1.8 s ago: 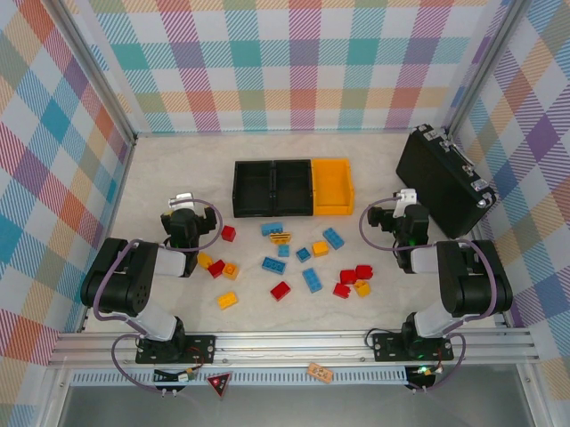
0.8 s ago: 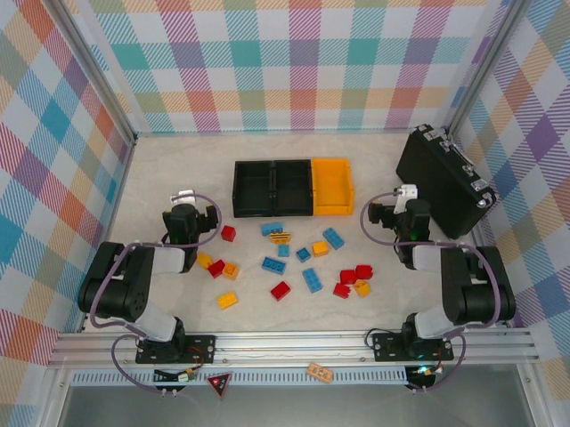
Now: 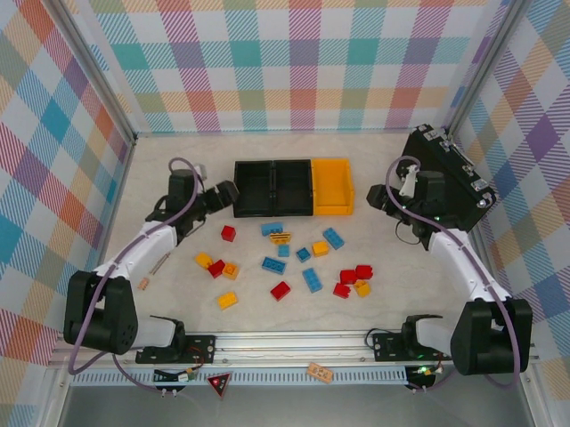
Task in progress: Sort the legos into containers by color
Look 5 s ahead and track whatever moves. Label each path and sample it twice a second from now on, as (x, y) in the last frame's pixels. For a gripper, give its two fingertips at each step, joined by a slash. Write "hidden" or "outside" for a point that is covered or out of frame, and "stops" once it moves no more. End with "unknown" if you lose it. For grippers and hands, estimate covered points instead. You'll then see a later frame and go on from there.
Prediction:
long blue lego brick: (333, 238) (333, 238) (334, 238) (339, 239) (339, 221) (331, 196) (330, 194) stops
robot's left gripper: (213, 199)/(233, 189) (240, 228)/(261, 222) (247, 235)/(269, 231) (250, 237)/(272, 233) (256, 232)/(278, 228) (258, 228)/(279, 222) (257, 226)/(279, 221) (256, 225)/(278, 220) (252, 227)/(274, 222) (246, 229)/(270, 224) (243, 236)/(265, 232)
robot's right gripper: (370, 193)/(386, 200) (332, 228)/(351, 229) (322, 233)/(340, 233) (333, 236)/(342, 235) (335, 216)/(342, 215) (327, 189)/(334, 189) (326, 188)/(333, 188) (324, 189)/(335, 189) (325, 180)/(340, 181) (333, 197)/(347, 199) (327, 222)/(345, 222)

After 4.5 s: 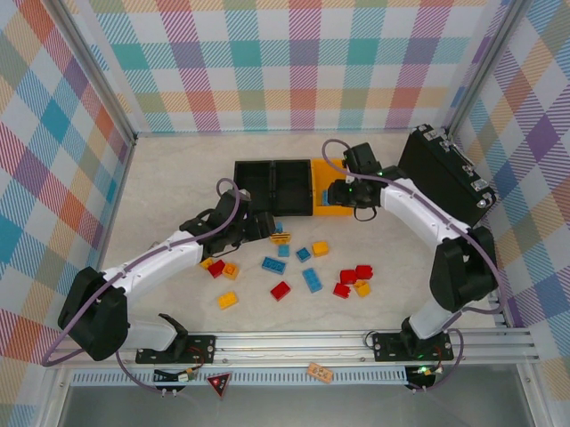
yellow lego brick: (320, 248) (320, 248) (320, 248) hidden hidden hidden (289, 198) (286, 200) stops
robot's left gripper: (246, 229)/(269, 224) (243, 236)/(265, 232) (242, 248)/(264, 244) (243, 249)/(266, 244) (245, 245)/(267, 239) (235, 233)/(255, 224) (235, 232)/(256, 223) (232, 232)/(252, 223) (215, 237)/(237, 228) (214, 236)/(237, 232) (222, 234)/(232, 234)
robot's right gripper: (333, 198)/(347, 199) (327, 223)/(344, 223) (313, 247)/(331, 245) (317, 248)/(330, 246) (302, 213)/(314, 212) (286, 197)/(298, 196) (284, 200)/(297, 198) (284, 199)/(300, 197) (289, 202)/(304, 200) (290, 231)/(304, 228) (292, 237)/(306, 235)

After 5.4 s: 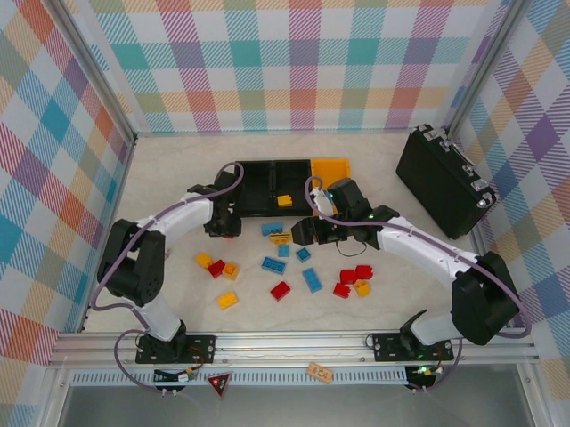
red lego brick: (228, 231) (239, 217) (250, 202) (256, 196) (257, 197) (257, 201) (257, 201) (257, 201) (257, 201) (257, 201) hidden
robot's left gripper: (222, 232)/(231, 232) (232, 212)/(240, 211) (246, 200)/(254, 198) (251, 198)/(259, 197) (250, 193)/(262, 192) (250, 193)/(264, 191) (250, 211)/(264, 209) (240, 244)/(255, 240) (241, 253)/(255, 247) (242, 251)/(257, 246) (262, 249)/(276, 245)
robot's right gripper: (292, 236)/(305, 235) (293, 234)/(306, 233) (295, 225)/(310, 225) (295, 224)/(310, 224) (295, 224)/(311, 224) (301, 226)/(317, 227) (311, 232)/(328, 231) (302, 255)/(319, 252) (295, 255)/(310, 251) (301, 255)/(310, 252) (312, 236)/(320, 234)

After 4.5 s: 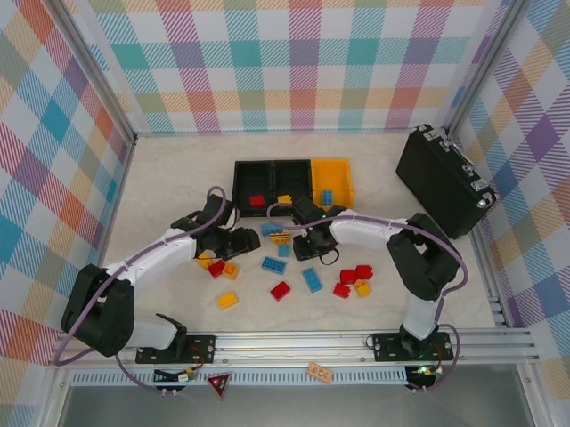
long blue lego brick: (312, 279) (312, 279) (312, 279) (312, 279) (312, 279) (312, 279) (312, 279) (312, 279) (313, 276) (317, 260) (321, 244)
robot's left gripper: (243, 251)/(257, 246) (262, 249)/(277, 245) (282, 231)/(296, 226) (282, 231)/(296, 226) (282, 231)/(295, 227) (275, 232)/(290, 228) (268, 233)/(283, 229) (254, 248)/(270, 245) (246, 265)/(262, 262) (246, 268)/(261, 265) (254, 258)/(270, 255)
robot's right gripper: (301, 255)/(310, 252) (312, 235)/(321, 234) (322, 200)/(331, 200) (326, 198)/(336, 198) (326, 199)/(341, 198) (326, 190)/(341, 190) (327, 204)/(344, 204) (312, 237)/(329, 234) (305, 273)/(322, 268) (310, 279)/(319, 276) (314, 248)/(323, 246)

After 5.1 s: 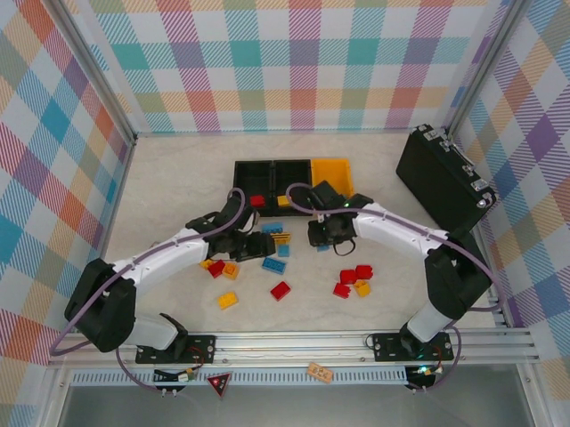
long blue lego brick: (322, 241) (325, 208) (327, 184) (332, 183) (336, 182) hidden (337, 182) stops
yellow lego brick: (231, 270) (231, 270) (231, 270) (231, 270) (231, 270) (231, 270) (231, 270) (231, 270) (232, 271) (241, 256) (264, 225)
robot's left gripper: (257, 254)/(272, 251) (270, 239)/(284, 235) (272, 237)/(287, 233) (272, 237)/(287, 233) (270, 237)/(285, 233) (257, 238)/(273, 234) (232, 251)/(250, 249) (222, 264)/(241, 263) (225, 269)/(238, 269) (234, 257)/(242, 256) (256, 224)/(264, 223)
robot's right gripper: (316, 239)/(325, 238) (324, 200)/(333, 200) (325, 186)/(333, 185) (330, 186)/(340, 185) (328, 183)/(342, 182) (323, 190)/(338, 191) (306, 220)/(318, 219) (301, 247)/(312, 246) (299, 248)/(310, 247) (302, 248)/(313, 246) (312, 239)/(325, 238)

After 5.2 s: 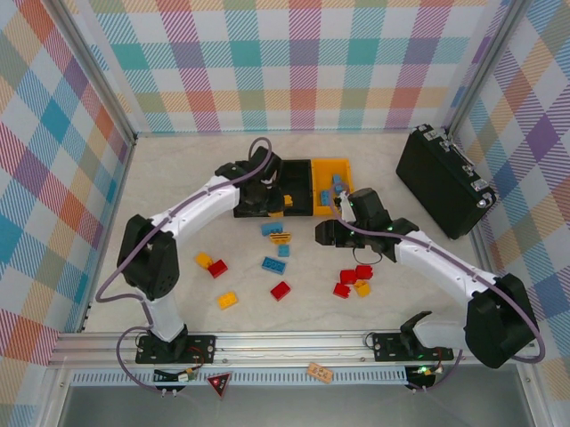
yellow lego brick: (276, 210) (291, 198) (297, 197) stops
robot's left gripper: (269, 208)/(277, 207) (288, 192)/(296, 191) (292, 194)/(302, 193) (290, 191)/(303, 189) (279, 194)/(293, 192) (250, 218)/(266, 216) (213, 249)/(238, 242) (201, 274)/(227, 261) (208, 274)/(227, 263) (213, 268)/(226, 261) (229, 220)/(242, 215)
robot's right gripper: (317, 234)/(330, 235) (322, 223)/(336, 225) (323, 223)/(337, 225) (323, 224)/(337, 226) (321, 225)/(335, 227) (310, 231)/(323, 230) (288, 247)/(300, 244) (283, 247)/(296, 244) (281, 243)/(293, 239) (281, 244)/(293, 240) (285, 234)/(298, 231)

